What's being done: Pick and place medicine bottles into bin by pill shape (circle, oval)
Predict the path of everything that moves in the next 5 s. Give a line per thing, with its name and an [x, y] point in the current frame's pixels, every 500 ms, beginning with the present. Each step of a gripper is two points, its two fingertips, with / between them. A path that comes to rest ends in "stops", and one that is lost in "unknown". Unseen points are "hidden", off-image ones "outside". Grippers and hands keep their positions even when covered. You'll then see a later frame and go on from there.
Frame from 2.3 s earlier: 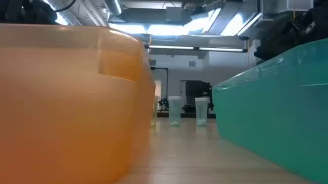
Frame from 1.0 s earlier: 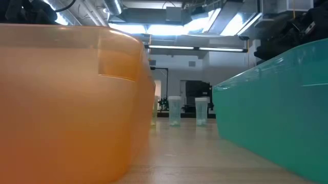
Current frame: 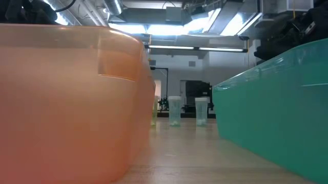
left gripper: [60, 26]/[56, 16] [60, 26]/[56, 16] [60, 26]/[56, 16] [71, 23]/[67, 11] [82, 20]/[78, 5] [92, 18]/[89, 0] [81, 43]/[92, 31] [82, 69]/[99, 60] [90, 91]/[107, 84] [96, 103]/[112, 100] [100, 105]/[112, 103]
right gripper: [257, 48]/[254, 54] [255, 37]/[253, 43] [259, 17]/[256, 25] [259, 13]/[255, 24] [260, 10]/[255, 24] [260, 7]/[255, 24] [260, 7]/[254, 24] [260, 7]/[254, 24] [259, 8]/[254, 25] [258, 11]/[253, 28] [257, 12]/[253, 28]

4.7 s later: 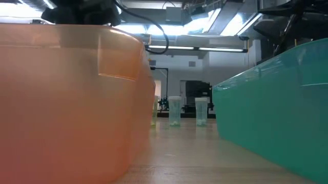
left gripper: [98, 105]/[112, 102] [101, 106]/[112, 104] [109, 69]/[120, 66] [100, 24]/[114, 10] [84, 59]/[102, 52] [80, 83]/[98, 79] [77, 103]/[95, 101] [72, 102]/[98, 100] [85, 82]/[109, 77] [131, 36]/[152, 35] [137, 21]/[149, 20]
right gripper: [257, 12]/[253, 28] [257, 12]/[253, 28] [256, 17]/[252, 34] [256, 17]/[252, 34] [256, 19]/[252, 35] [257, 17]/[252, 35] stops

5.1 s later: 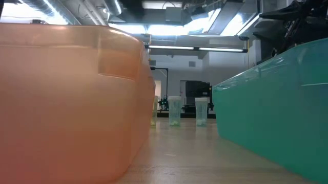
left gripper: [132, 21]/[141, 20] [116, 63]/[128, 60] [118, 87]/[132, 85] [122, 92]/[136, 89] [124, 94]/[137, 91] [125, 99]/[138, 96] [128, 101]/[140, 99] [129, 104]/[139, 103] [129, 106]/[139, 104] [132, 93]/[142, 91] [131, 68]/[142, 65]
right gripper: [258, 16]/[252, 34] [258, 17]/[252, 34] [256, 18]/[251, 36] [255, 20]/[251, 37] [255, 20]/[251, 37] [255, 20]/[251, 37] [255, 20]/[251, 37] [255, 20]/[251, 37] [255, 20]/[251, 37] [255, 21]/[251, 37] [255, 23]/[251, 39]

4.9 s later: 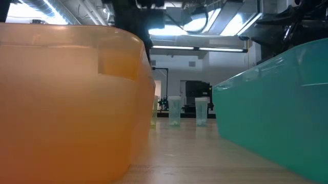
orange plastic bin: [71, 102] [71, 102] [71, 102] [71, 102] [71, 102] [71, 102] [64, 99] [59, 98] [59, 98] [61, 98] [65, 100]
left gripper: [136, 76]/[147, 73] [111, 40]/[124, 35] outside [51, 87]/[72, 82] [47, 95]/[67, 90] [41, 101]/[66, 97] [36, 97]/[64, 93] [45, 59]/[65, 53] [44, 34]/[56, 28] [32, 63]/[53, 58] [42, 73]/[63, 68]

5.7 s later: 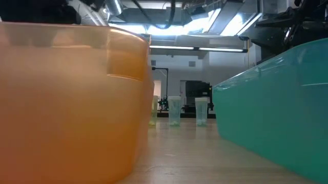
yellow medicine bottle: [152, 111] [152, 111] [152, 111] [152, 111] [152, 111] [152, 111] [152, 111] [152, 111] [154, 111] [156, 111] [154, 84]
left gripper: [56, 87]/[77, 82] [69, 93]/[89, 88] [82, 99]/[100, 93] [104, 79]/[120, 74] [130, 74]/[144, 71] [137, 82]/[150, 79] [139, 91]/[152, 89] [141, 100]/[154, 98] [146, 104]/[158, 102] [149, 106]/[159, 105] [148, 81]/[158, 79]
right gripper: [254, 25]/[251, 41] [255, 24]/[251, 40] [256, 23]/[252, 39] [255, 25]/[252, 42] [254, 26]/[252, 42] [256, 20]/[252, 37] [258, 13]/[253, 30] [260, 6]/[255, 22] stops

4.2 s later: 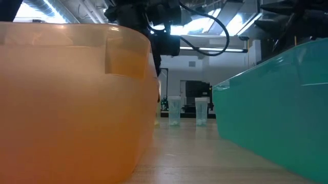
yellow medicine bottle: [155, 111] [155, 104] [147, 65] [123, 13] hidden hidden hidden hidden hidden hidden hidden
left gripper: [149, 104]/[159, 102] [149, 100]/[159, 99] [138, 63]/[151, 60] [100, 26]/[126, 17] [104, 51]/[127, 45] [107, 77]/[127, 72] [110, 97]/[129, 95] [108, 98]/[132, 95] [116, 78]/[138, 74] [156, 56]/[166, 49] [159, 76]/[168, 71]

